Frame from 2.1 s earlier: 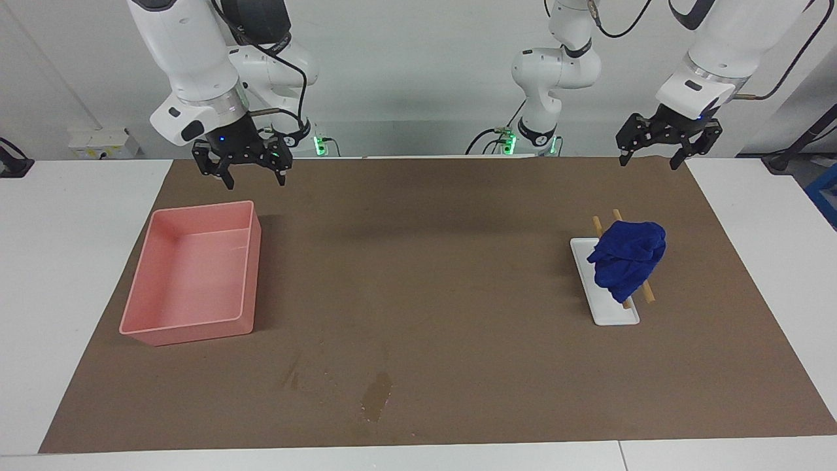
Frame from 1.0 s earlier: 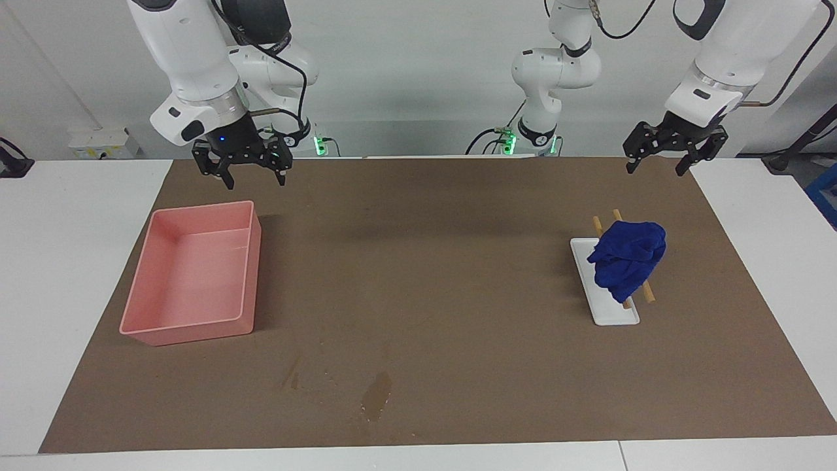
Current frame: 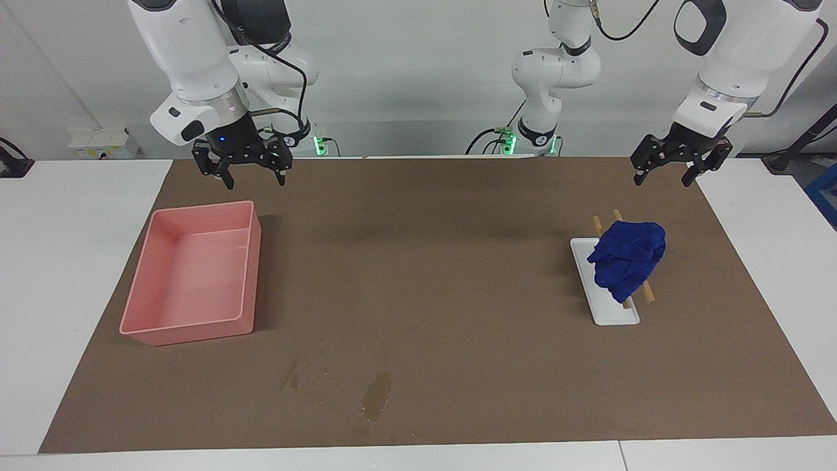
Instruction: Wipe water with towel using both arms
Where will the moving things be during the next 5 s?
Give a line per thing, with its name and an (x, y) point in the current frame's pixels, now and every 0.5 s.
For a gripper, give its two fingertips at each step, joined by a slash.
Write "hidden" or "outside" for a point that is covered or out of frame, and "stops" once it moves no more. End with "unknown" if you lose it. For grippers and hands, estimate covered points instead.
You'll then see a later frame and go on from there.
blue towel: (628, 258) (628, 258) (628, 258) (628, 258) (628, 258) (626, 258) (626, 252) (627, 233) (610, 217) (577, 205) (506, 203)
robot's left gripper: (641, 182)/(686, 182) (642, 184)/(687, 185) (640, 191)/(684, 192) (631, 211)/(674, 212) (638, 237)/(679, 238) (628, 245)/(664, 246) (636, 243)/(645, 243) (645, 212)/(652, 212) (628, 193)/(634, 193) (588, 185)/(594, 185) (511, 180)/(518, 181)
robot's right gripper: (233, 185)/(280, 182) (233, 185)/(280, 182) (233, 185)/(280, 182) (233, 185)/(280, 182) (233, 185)/(280, 182) (233, 185)/(280, 182) (233, 185)/(280, 182) (233, 185)/(280, 182) (233, 185)/(280, 182) (229, 188)/(277, 185) (261, 202)/(307, 198)

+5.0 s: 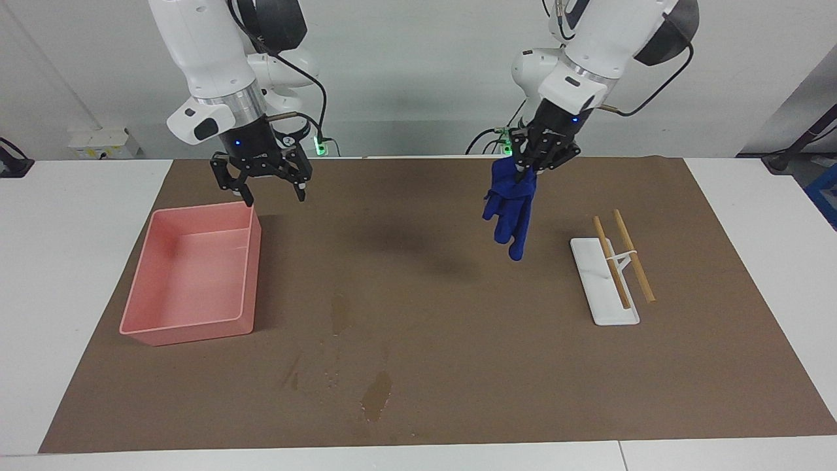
blue towel: (511, 204) (453, 195) (423, 190) (416, 184) (416, 181) (408, 187) (343, 209) (331, 264) (339, 308) (342, 318) (344, 329)
robot's left gripper: (518, 180)/(525, 181) (458, 168)/(465, 170) (422, 158)/(430, 162) (413, 155)/(420, 159) (412, 158)/(420, 161) (405, 154)/(439, 169) (459, 168)/(502, 176) (512, 181)/(554, 184) (565, 186)/(608, 188) (569, 184)/(612, 186) (587, 171)/(632, 174)
robot's right gripper: (255, 203)/(302, 198) (331, 196)/(356, 203) (402, 192)/(421, 206) (409, 190)/(427, 203) (416, 192)/(420, 194) (403, 187)/(406, 188) (335, 212)/(339, 212) (332, 271)/(337, 270) (326, 309)/(330, 308) (338, 331)/(342, 330) (340, 343)/(345, 342)

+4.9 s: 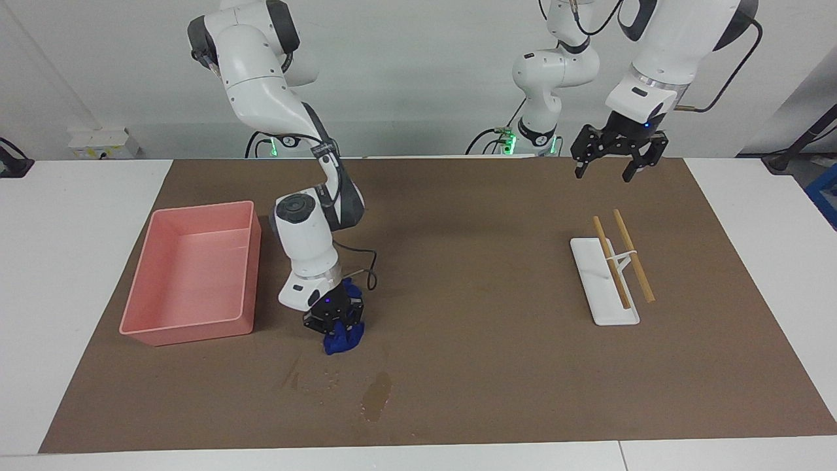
blue towel: (344, 324) (345, 336) (345, 328) (344, 315) (328, 270) (302, 219) (270, 180) (185, 177) (193, 231) (215, 263) (218, 276)
robot's left gripper: (580, 176)/(625, 179) (603, 162)/(650, 164) (609, 154)/(656, 157) stops
robot's right gripper: (339, 339)/(344, 337) (341, 353)/(346, 351) (341, 341)/(345, 339) (340, 324)/(344, 323) (323, 270)/(327, 269) (295, 232)/(299, 231) (261, 174)/(266, 173) (169, 176)/(175, 175) (178, 229)/(184, 228) (151, 233)/(186, 222) (151, 191)/(207, 179)

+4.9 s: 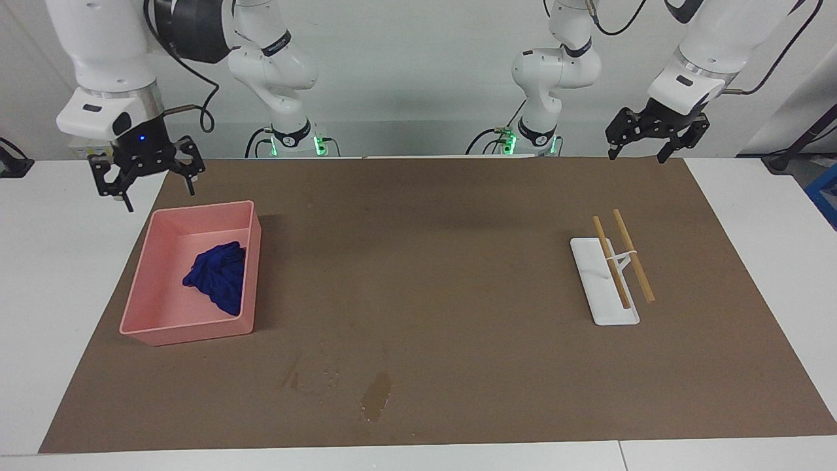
robot's right gripper: (132, 207)/(188, 193) (211, 175)/(265, 172) (203, 180)/(255, 176) (234, 172)/(283, 171) (226, 173)/(275, 172) (214, 171)/(264, 168) (213, 164)/(263, 161) (216, 166)/(265, 163) (223, 165)/(271, 162) (195, 169)/(243, 166) (194, 170)/(243, 167)

